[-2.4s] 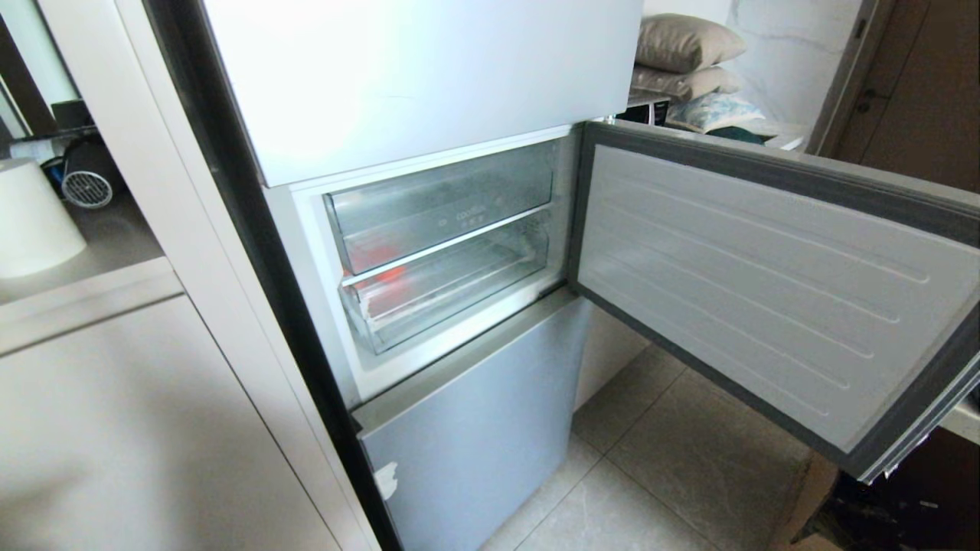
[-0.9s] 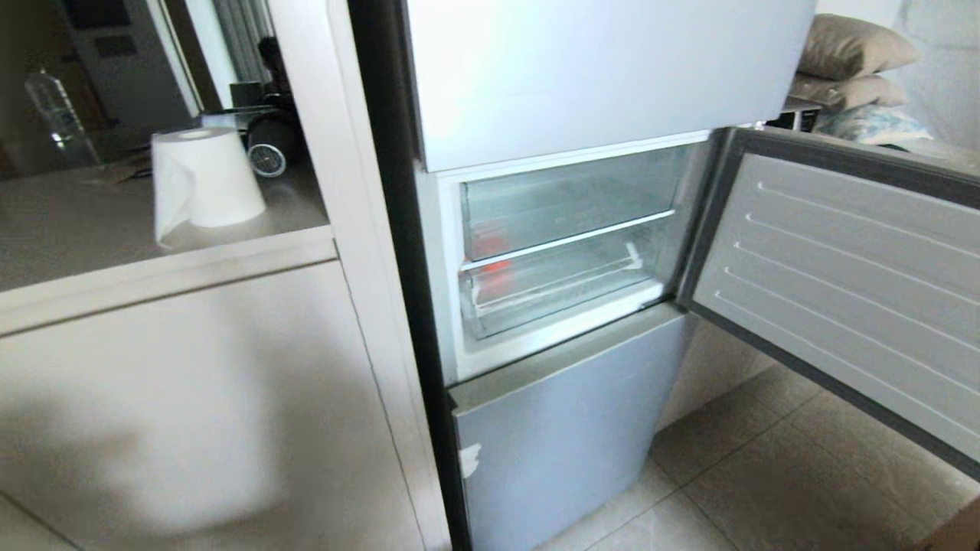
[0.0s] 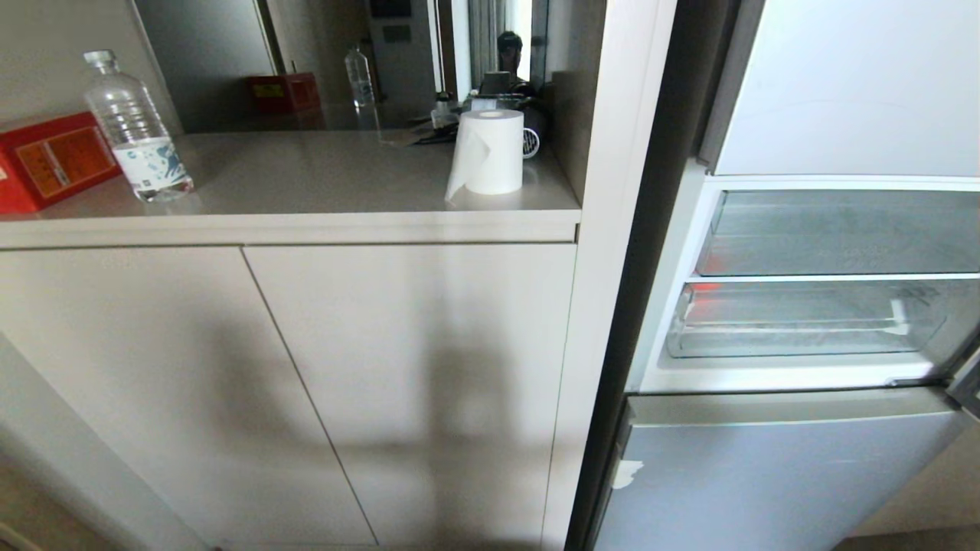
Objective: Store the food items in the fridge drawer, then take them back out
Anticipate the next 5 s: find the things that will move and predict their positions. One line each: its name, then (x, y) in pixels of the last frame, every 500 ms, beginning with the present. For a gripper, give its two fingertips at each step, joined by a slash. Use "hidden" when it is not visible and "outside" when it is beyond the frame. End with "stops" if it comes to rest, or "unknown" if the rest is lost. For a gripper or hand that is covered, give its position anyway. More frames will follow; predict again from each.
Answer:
right gripper: outside outside (896, 412)/(942, 418) (778, 368)/(820, 367) (711, 351)/(760, 348) (685, 337)/(738, 333) (680, 321)/(736, 318) (676, 317)/(733, 315) (676, 312)/(724, 310) (679, 310)/(701, 308) (684, 316)/(695, 314)

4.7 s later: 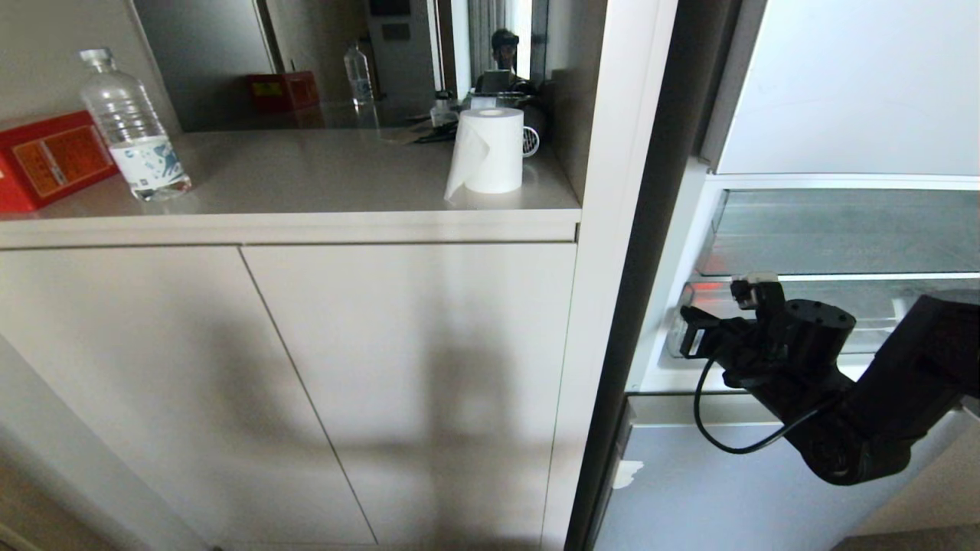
clear plastic fridge drawer: (807, 308) (817, 318) (833, 336) (844, 347) (844, 347) (844, 347) (844, 347) (844, 347) (844, 347) (856, 361) (872, 384)
orange ribbed fruit: (706, 280) (714, 286) (730, 300) (741, 312) (741, 312) (741, 312) (741, 312) (741, 312) (741, 312) (753, 324) (772, 344)
red apple: hidden hidden (688, 292) (695, 303) (695, 303) (695, 303) (695, 303) (695, 303) (695, 303) (703, 313) (717, 331)
right gripper: (680, 309)/(692, 308) (689, 323)/(700, 322) (709, 355)/(723, 353) (719, 379)/(746, 376) (734, 392)/(785, 387) (795, 369)/(833, 365) (835, 324)/(843, 320) (805, 306)/(812, 302) (789, 312)/(795, 306) (820, 350)/(826, 343) (862, 391)/(868, 383)

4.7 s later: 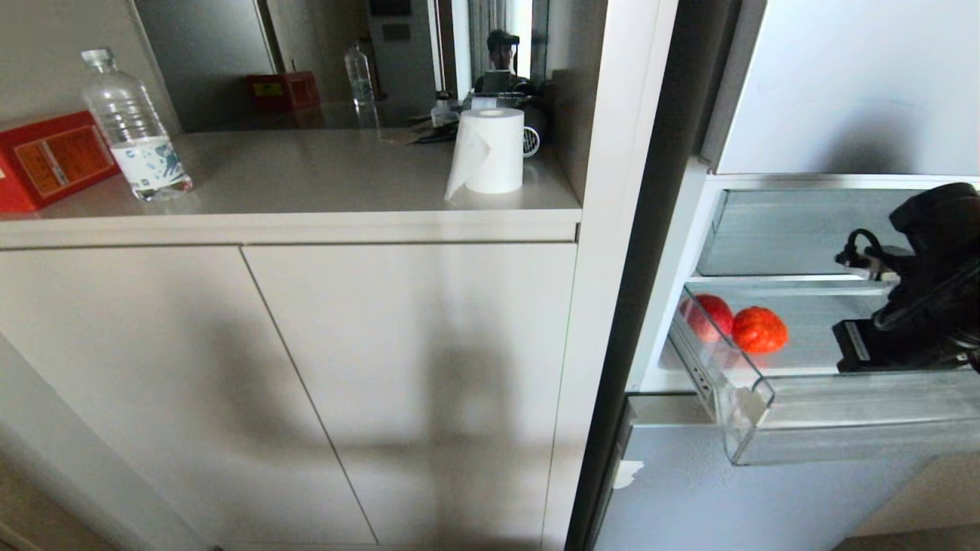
clear plastic fridge drawer: (862, 369) (877, 391) (888, 407) stops
orange ribbed fruit: (759, 331) (778, 351) (792, 366) (792, 366) (792, 366) (792, 366) (792, 366) (793, 366) (804, 364) (860, 363) (916, 362)
red apple: (707, 318) (722, 337) (732, 350) stops
right gripper: (838, 366)/(844, 358) (875, 404)/(881, 395) (898, 427)/(905, 417) (881, 409)/(892, 397) (840, 392)/(855, 376) (800, 374)/(817, 355) (769, 360)/(789, 339) (765, 359)/(785, 339) (768, 364)/(789, 343) (818, 362)/(840, 340) (868, 361)/(890, 338)

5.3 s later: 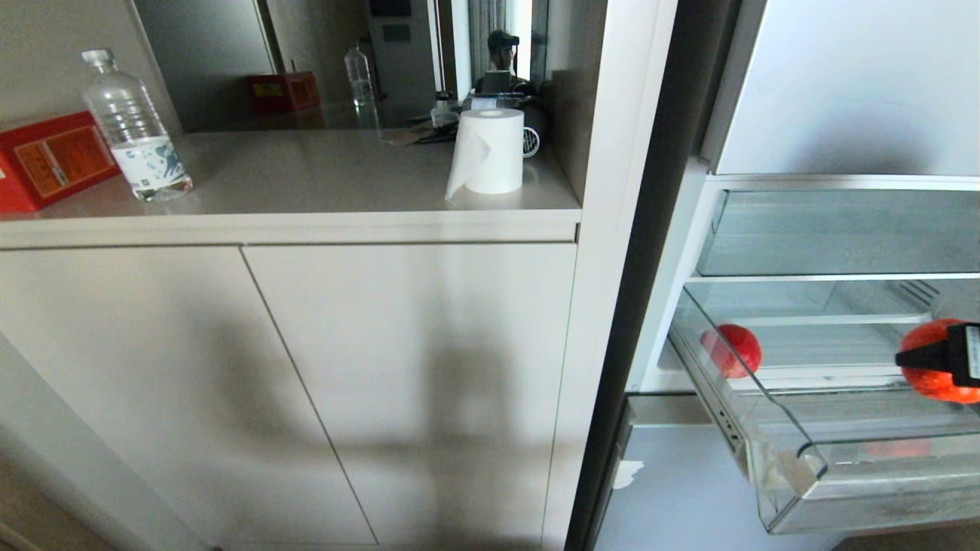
clear plastic fridge drawer: (888, 407) (796, 377) (683, 351) (548, 329) stops
red apple: (732, 350) (658, 335) (568, 325) (461, 321) stops

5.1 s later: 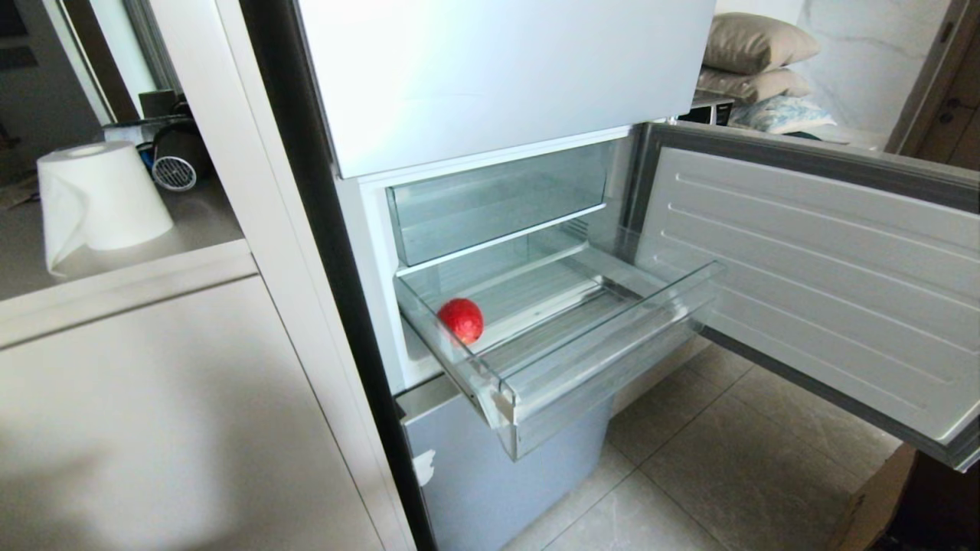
clear plastic fridge drawer: (547, 328) (547, 328) (547, 328) (549, 337) (658, 362) (676, 367) stops
red apple: (459, 320) (459, 320) (459, 320) (462, 330) (552, 339) (568, 341) stops
right gripper: outside outside outside outside outside outside (744, 315)/(766, 309) (660, 308)/(681, 301) (600, 312)/(623, 303) (568, 322)/(594, 313) (553, 333)/(580, 321)

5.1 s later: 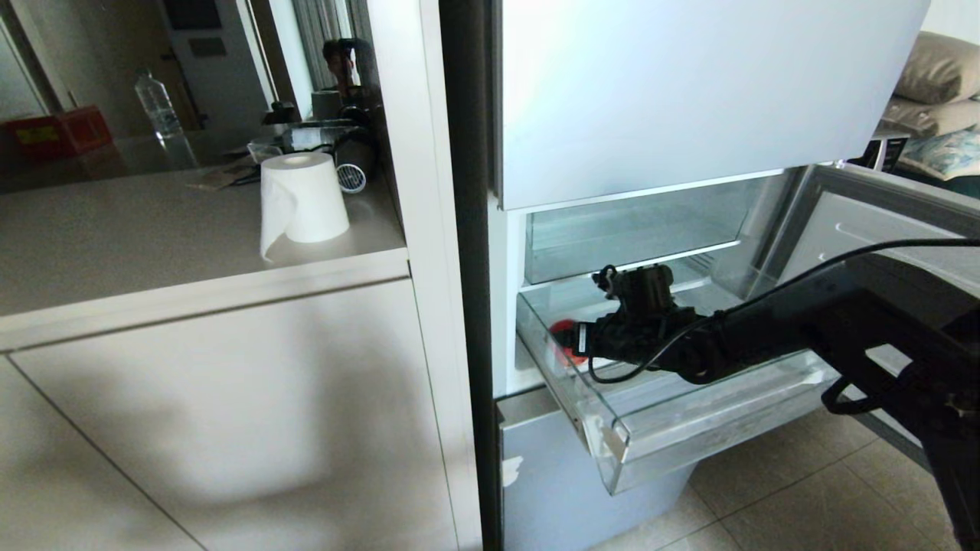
clear plastic fridge drawer: (677, 367) (677, 367) (677, 367) (677, 367) (677, 367) (638, 363) (522, 353) (394, 365) (338, 378) (325, 384) (325, 384)
orange ribbed fruit: hidden hidden hidden hidden hidden hidden hidden (827, 335) (815, 331) (802, 328) (802, 328)
red apple: (568, 341) (568, 341) (570, 330) (600, 311) (738, 309) (874, 337) (929, 357) (929, 365) (949, 358) (967, 348) (941, 346)
right gripper: (550, 335)/(577, 323) (552, 341)/(578, 328) (554, 331)/(581, 319) (582, 311)/(609, 300) (710, 313)/(746, 297) (838, 344)/(878, 323) (891, 364)/(932, 342) (892, 372)/(933, 350) (919, 360)/(955, 343) (944, 345)/(977, 333) (918, 344)/(955, 333)

